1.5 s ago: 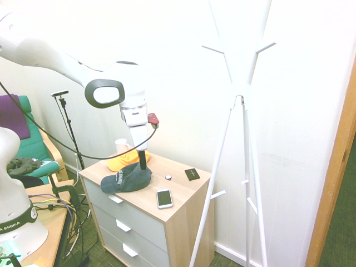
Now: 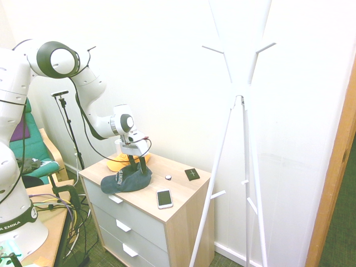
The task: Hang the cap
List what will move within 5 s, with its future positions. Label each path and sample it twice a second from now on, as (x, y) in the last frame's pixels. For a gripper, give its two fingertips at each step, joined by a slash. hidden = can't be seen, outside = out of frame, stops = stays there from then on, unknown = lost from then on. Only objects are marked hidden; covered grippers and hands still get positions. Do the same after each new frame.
gripper: (144, 172)/(135, 170) (146, 172)/(140, 171) (144, 172)/(142, 171) (145, 171)/(144, 171) (143, 162)/(143, 162) (144, 160)/(141, 160) (147, 163)/(141, 162) (152, 167)/(144, 165) (156, 172)/(147, 169) (154, 174)/(146, 172) (151, 176)/(146, 175)

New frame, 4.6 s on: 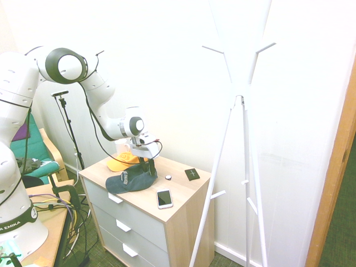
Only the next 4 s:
dark blue baseball cap: (133, 178) (133, 178) (144, 150) (154, 121) (166, 90) (179, 54) (191, 65) (203, 87) (207, 89)
gripper: (154, 175)/(146, 173) (149, 177)/(146, 176) (146, 167)/(145, 167) (146, 127)/(146, 127) (156, 55)/(156, 55) (161, 1)/(161, 1) (195, 41)/(195, 41) (194, 53)/(194, 53) (194, 55)/(193, 62)

